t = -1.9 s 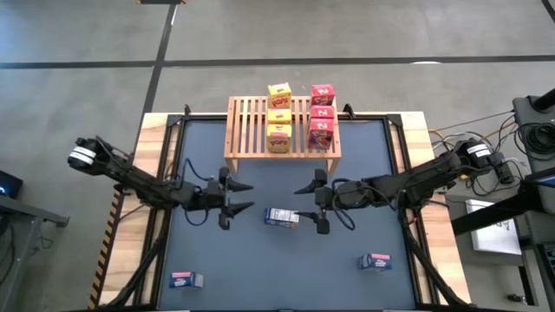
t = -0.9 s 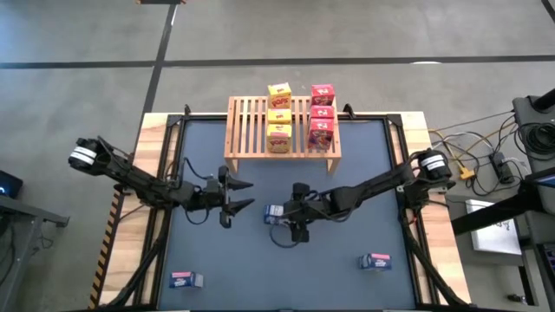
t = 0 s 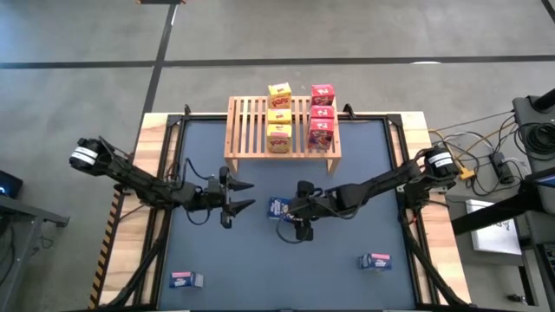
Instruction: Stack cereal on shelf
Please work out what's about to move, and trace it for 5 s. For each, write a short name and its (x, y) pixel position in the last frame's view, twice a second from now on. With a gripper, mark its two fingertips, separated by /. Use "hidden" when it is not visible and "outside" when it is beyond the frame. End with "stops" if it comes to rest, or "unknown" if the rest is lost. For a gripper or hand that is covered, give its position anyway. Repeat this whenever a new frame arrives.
robot's right gripper: (287, 219)/(288, 206) (289, 215)/(290, 202) (287, 219)/(288, 206) (289, 217)/(291, 204) (289, 220)/(291, 207) (289, 228)/(290, 214) (290, 234)/(290, 221) (289, 240)/(289, 226) (287, 238)/(287, 224) (286, 233)/(287, 220) (288, 232)/(290, 218)

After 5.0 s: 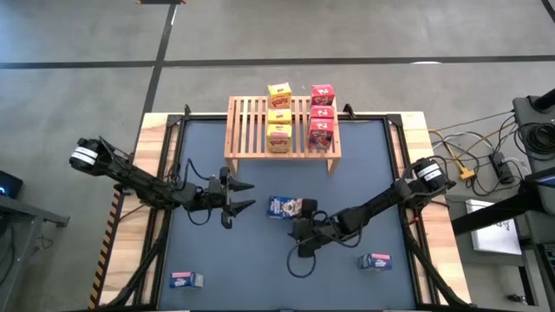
blue cereal box: (284, 208) (285, 207) (286, 209) (286, 207) (286, 205) (286, 203) (286, 202) (286, 199) stops
robot's right gripper: (288, 232)/(290, 218) (289, 231)/(291, 217) (290, 234)/(291, 220) (291, 235)/(292, 221) (287, 231)/(289, 217) (287, 227)/(288, 213) (287, 224)/(289, 210) (290, 229)/(291, 216) (290, 229)/(292, 216) (286, 221)/(287, 208) (288, 220)/(287, 204)

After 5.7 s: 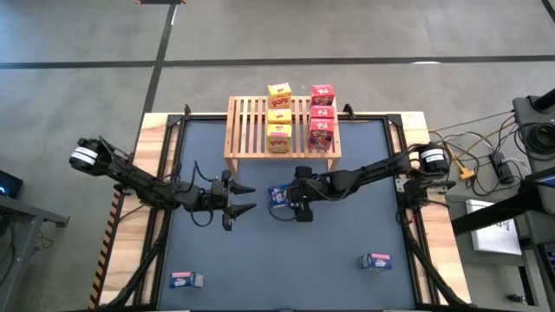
blue cereal box: (286, 195) (285, 205) (283, 218) (283, 218) (283, 218) (283, 218) (283, 218) (282, 217) (281, 216) (281, 211) (282, 205)
robot's right gripper: (289, 206)/(289, 186) (291, 217)/(291, 198) (287, 226)/(285, 205) (289, 224)/(288, 204) (289, 227)/(287, 208) (290, 227)/(289, 208) (290, 226)/(289, 209) (289, 226)/(288, 209) (288, 225)/(287, 207) (286, 224)/(286, 207) (285, 218)/(285, 200)

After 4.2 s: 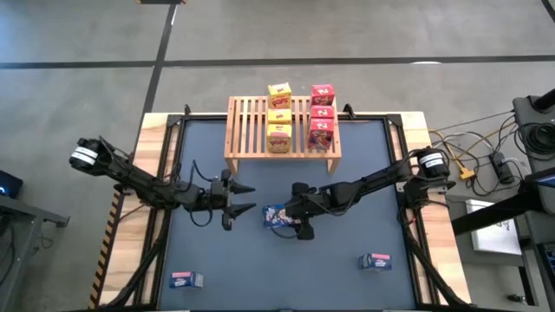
blue cereal box: (280, 215) (281, 209) (282, 203) (284, 196) (288, 187) (289, 184) (290, 182) (289, 182) (289, 180) (290, 177) (290, 175)
robot's left gripper: (255, 191)/(256, 204) (257, 189)/(257, 202) (259, 189)/(260, 202) (256, 185)/(257, 197) (257, 185)/(258, 197) (259, 180)/(262, 196) (260, 179)/(264, 195) (263, 186)/(266, 202) (277, 194)/(279, 211) (272, 181)/(280, 194) (276, 181)/(285, 193)
robot's right gripper: (287, 224)/(286, 207) (285, 220)/(285, 203) (286, 218)/(287, 200) (290, 200)/(295, 182) (294, 195)/(300, 177) (294, 194)/(300, 176) (295, 192)/(301, 173) (295, 192)/(301, 173) (293, 190)/(301, 171) (292, 188)/(301, 170) (292, 185)/(302, 168)

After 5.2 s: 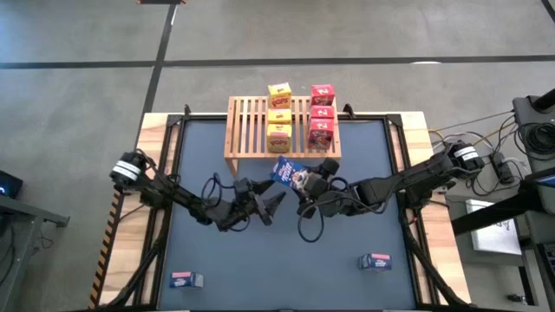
blue cereal box: (290, 174) (289, 176) (287, 178) (284, 180) (266, 180) (249, 179) (232, 174) (222, 156) (224, 130) (229, 107) (241, 96)
robot's left gripper: (275, 180)/(284, 192) (277, 178)/(285, 189) (277, 173)/(286, 182) (277, 174)/(285, 181) (278, 175)/(284, 181) (256, 179)/(262, 189) (227, 157)/(232, 166) (217, 144)/(221, 154) (221, 116)/(223, 125) (230, 94)/(231, 103) (241, 84)/(241, 92)
robot's right gripper: (292, 185)/(302, 168) (292, 185)/(302, 168) (290, 189)/(300, 172) (289, 190)/(298, 173) (286, 195)/(295, 175) (295, 204)/(302, 181) (299, 206)/(305, 183) (300, 207)/(306, 184) (301, 206)/(307, 183) (300, 200)/(307, 177) (301, 200)/(307, 178)

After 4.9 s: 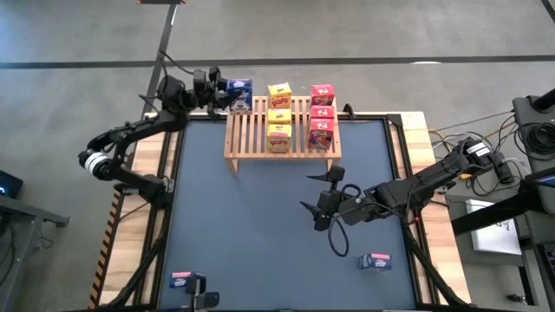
robot's left gripper: (241, 84)/(241, 92) (247, 85)/(247, 92) (248, 86)/(248, 93) (248, 87)/(248, 93) (247, 88)/(247, 94) (246, 88)/(246, 96) (246, 92)/(247, 100) (246, 93)/(247, 101) (247, 94)/(247, 103) (244, 91)/(244, 104) (223, 91)/(223, 105)

